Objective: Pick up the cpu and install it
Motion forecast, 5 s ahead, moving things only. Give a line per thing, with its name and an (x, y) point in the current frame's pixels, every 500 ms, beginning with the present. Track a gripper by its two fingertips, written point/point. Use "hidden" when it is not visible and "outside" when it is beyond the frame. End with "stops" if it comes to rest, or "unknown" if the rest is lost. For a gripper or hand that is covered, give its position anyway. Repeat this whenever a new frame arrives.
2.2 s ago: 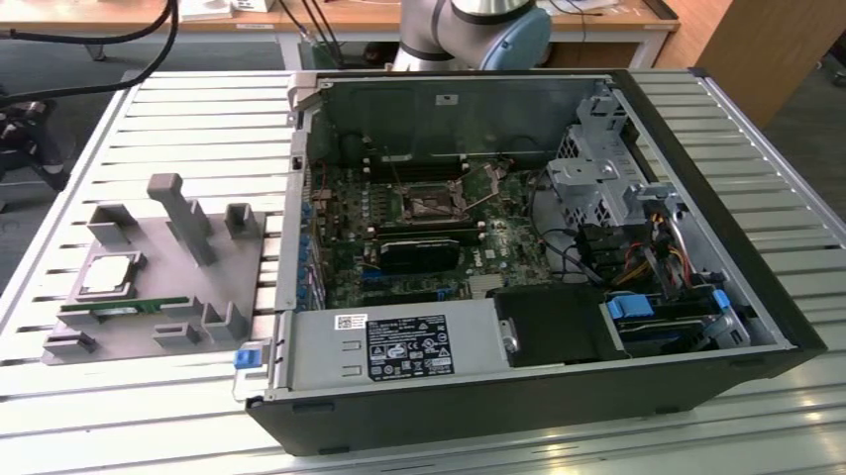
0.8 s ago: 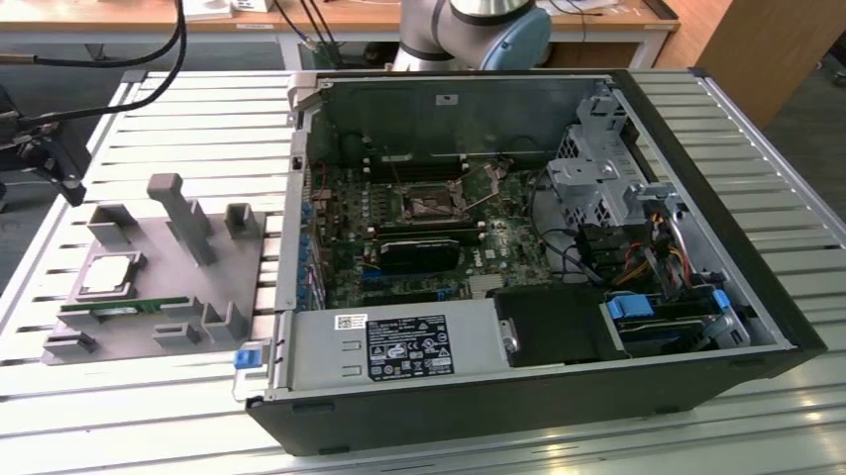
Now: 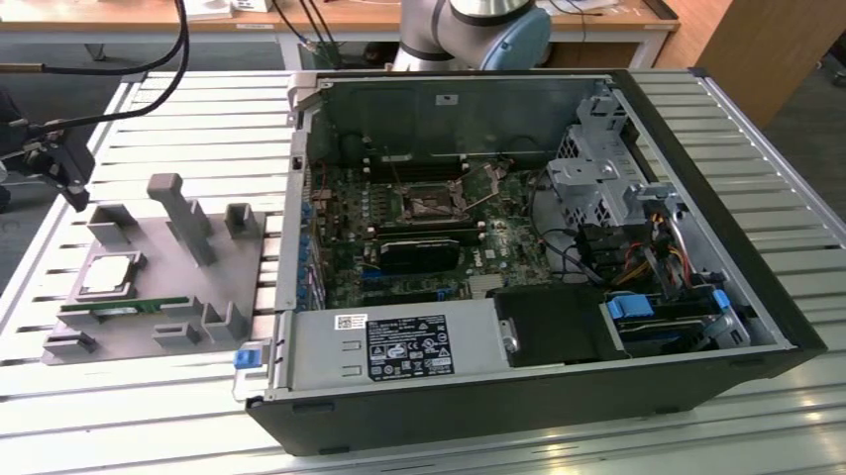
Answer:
gripper: (86, 215)/(13, 216) (85, 220)/(12, 221) (83, 223)/(9, 225) (81, 224)/(7, 228) (79, 227)/(4, 232) (79, 229)/(4, 234) (83, 234)/(8, 239) (88, 239)/(15, 244) (95, 241)/(23, 248) (97, 243)/(26, 249) (100, 245)/(30, 251)

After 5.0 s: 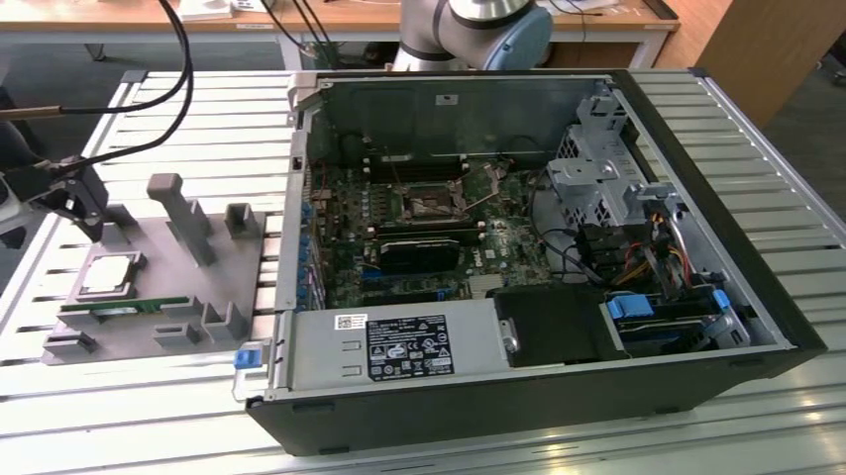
gripper: (100, 245)/(30, 251) (104, 246)/(35, 252) (109, 250)/(40, 256) (114, 255)/(47, 260) (119, 259)/(53, 264) (123, 263)/(59, 267) (127, 266)/(63, 270) (129, 267)/(68, 271) (127, 271)/(73, 274) (130, 273)/(77, 276) (131, 275)/(79, 278)

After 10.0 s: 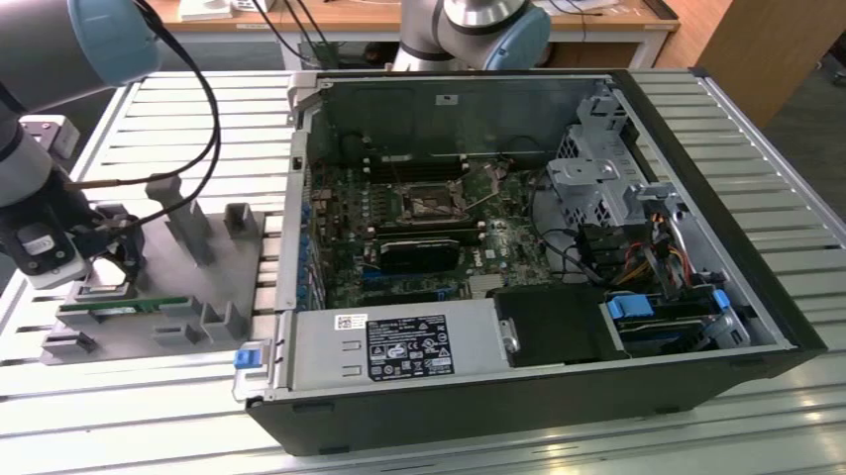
square silver CPU: (106, 273) (106, 273) (106, 273) (106, 273) (103, 268) (100, 265) (97, 262) (95, 260) (92, 257) (90, 254) (87, 252)
gripper: (136, 280)/(91, 282) (136, 280)/(91, 282) (133, 280)/(95, 283) (133, 280)/(95, 282) (130, 277)/(92, 279) (128, 274)/(89, 277) (126, 273)/(87, 275) (123, 270)/(83, 272) (121, 267)/(81, 269) stops

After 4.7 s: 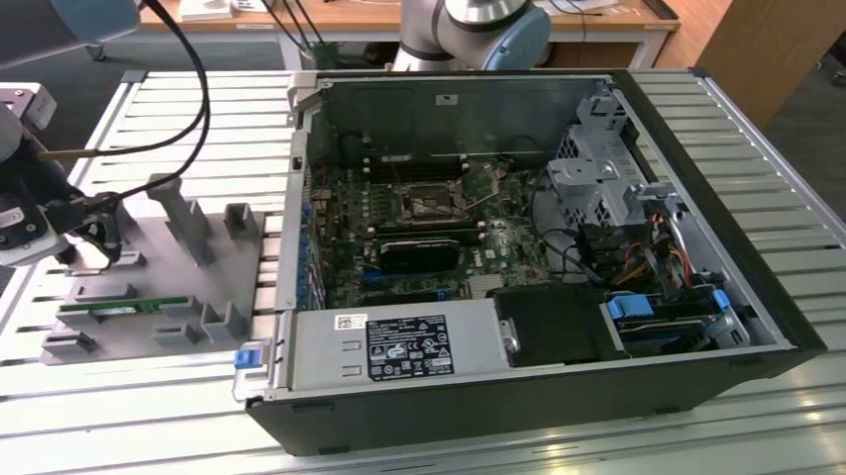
square silver CPU: (89, 253) (86, 251) (83, 249) (81, 246) (79, 244) (77, 242) (75, 240) (73, 237) (70, 235) stops
gripper: (118, 264)/(78, 266) (116, 262)/(75, 264) (114, 259)/(73, 261) (112, 257)/(71, 259) (111, 255)/(69, 257) (109, 253)/(67, 255) (107, 251)/(65, 253) (105, 249)/(62, 251) (102, 246)/(59, 248) (100, 243)/(56, 245) (98, 241)/(54, 243)

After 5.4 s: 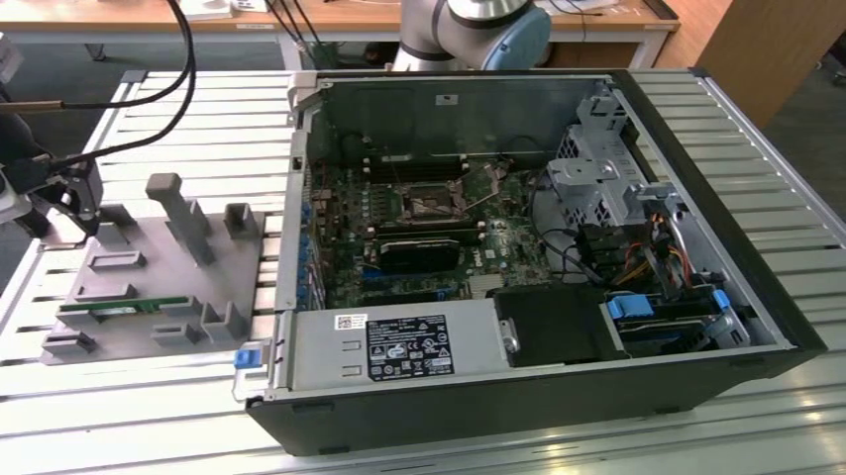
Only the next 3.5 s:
square silver CPU: (63, 230) (61, 227) (58, 224) (57, 223) (55, 221) stops
gripper: (96, 239)/(52, 241) (94, 237)/(50, 239) (92, 235)/(47, 237) (91, 233)/(46, 235) (89, 231)/(44, 233) stops

